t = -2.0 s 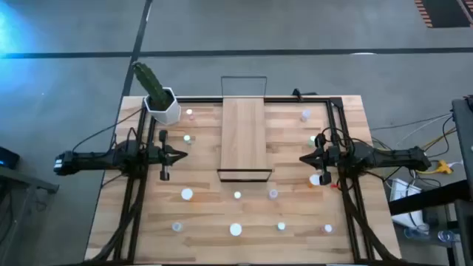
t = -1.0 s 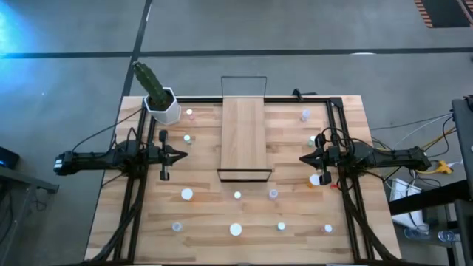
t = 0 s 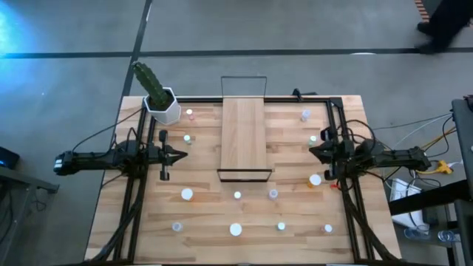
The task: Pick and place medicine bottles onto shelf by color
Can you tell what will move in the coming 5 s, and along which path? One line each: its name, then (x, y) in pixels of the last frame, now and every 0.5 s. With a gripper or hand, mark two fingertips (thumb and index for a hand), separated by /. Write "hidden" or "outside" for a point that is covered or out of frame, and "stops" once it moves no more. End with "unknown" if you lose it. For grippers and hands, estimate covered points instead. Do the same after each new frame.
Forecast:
robot's right gripper: (303, 150)/(303, 150) (306, 126)/(306, 126) (306, 122)/(312, 119) (299, 121)/(309, 118) (296, 119)/(307, 117) (293, 111)/(305, 111) (298, 110)/(310, 108) (301, 116)/(310, 115) (294, 110)/(300, 109) (260, 108)/(264, 105) (253, 108)/(257, 104)

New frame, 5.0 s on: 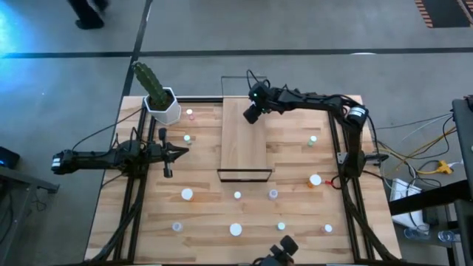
robot's left gripper: (190, 151)/(190, 151) (190, 151)/(190, 151) (191, 152)/(191, 152) (192, 153)/(192, 153) (194, 150)/(194, 150) (200, 147)/(200, 147) (193, 135)/(196, 141) (183, 129)/(192, 137) (181, 131)/(189, 139) (186, 133)/(192, 140) (189, 134)/(192, 137)
robot's right gripper: (253, 108)/(257, 104) (256, 109)/(260, 105) (256, 111)/(263, 106) (256, 109)/(265, 102) (267, 114)/(271, 109) (270, 125)/(271, 125) (268, 135)/(269, 135) stops

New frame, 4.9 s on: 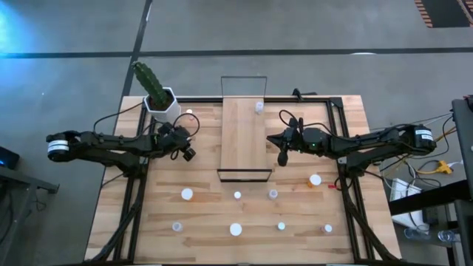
green medicine bottle: (188, 140) (199, 126) (230, 113) (242, 108) stops
robot's left gripper: (188, 135)/(191, 138) (201, 120)/(204, 123) (233, 107)/(235, 110) (245, 103)/(246, 107) (243, 102)/(244, 106) (241, 105)/(243, 108) (242, 104)/(244, 108) (241, 102)/(244, 109) (236, 96)/(239, 103) (215, 138)/(215, 139) (192, 173)/(192, 174)

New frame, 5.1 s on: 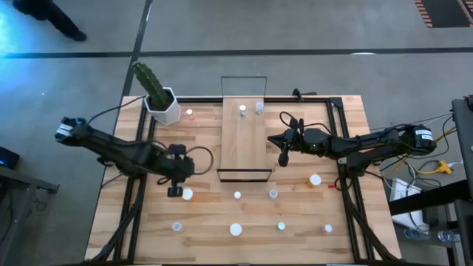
orange medicine bottle: (188, 195) (188, 195) (188, 195) hidden hidden (205, 138) (228, 109) hidden hidden hidden (226, 109)
hand on the left: outside outside outside outside outside outside (198, 265)/(196, 259) (202, 259)/(202, 250) outside outside outside
robot's left gripper: (190, 174)/(190, 176) (191, 184)/(189, 197) (191, 186)/(189, 200) (187, 187)/(185, 201) (187, 184)/(185, 193) (204, 131)/(204, 140) (223, 104)/(224, 112) (225, 104)/(227, 111) (223, 104)/(224, 112) (224, 101)/(225, 110) (223, 97)/(223, 106)

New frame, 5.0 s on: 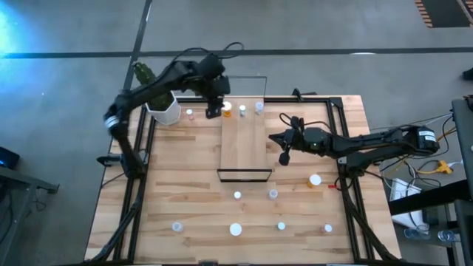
purple medicine bottle: (273, 194) (273, 194) (273, 194) (273, 194) (273, 194) (273, 196) (283, 164) (269, 138) (250, 129) (242, 128) (243, 126)
robot's left gripper: (223, 97)/(223, 106) (216, 132)/(216, 132) (197, 147)/(197, 147) (200, 150)/(200, 150) (203, 151)/(203, 151) (203, 151)/(203, 151) (203, 151)/(203, 151) (203, 151)/(203, 151) (203, 151)/(203, 151) (205, 152)/(205, 152) (206, 155)/(206, 155)
robot's right gripper: (269, 136)/(269, 136) (275, 158)/(275, 157) (282, 194)/(282, 191) (272, 202)/(276, 188) (271, 199)/(275, 187) (272, 200)/(273, 194) (292, 168)/(295, 163) (265, 132)/(266, 127) (244, 129)/(245, 124) (241, 128)/(242, 124) (242, 127)/(244, 119)

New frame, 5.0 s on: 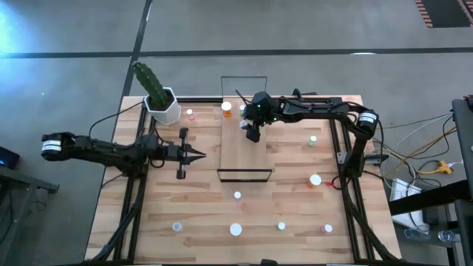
hand on the left: outside outside outside outside outside outside outside (162, 255)/(159, 248) (162, 254)/(159, 246) (161, 257)/(159, 250) (162, 265)/(159, 259)
robot's left gripper: (206, 155)/(206, 155) (205, 180)/(205, 181) (214, 186)/(214, 187) (199, 130)/(199, 130) (194, 113)/(194, 114) (194, 114)/(194, 114) (190, 109)/(189, 113) (190, 109)/(190, 116) (190, 108)/(189, 115) (189, 110)/(189, 115) (197, 110)/(196, 115)
robot's right gripper: (242, 127)/(244, 119) (244, 122)/(246, 113) (264, 137)/(264, 136) (268, 143)/(268, 143) (262, 144)/(262, 144) (260, 147)/(260, 147) (260, 152)/(260, 152) stops

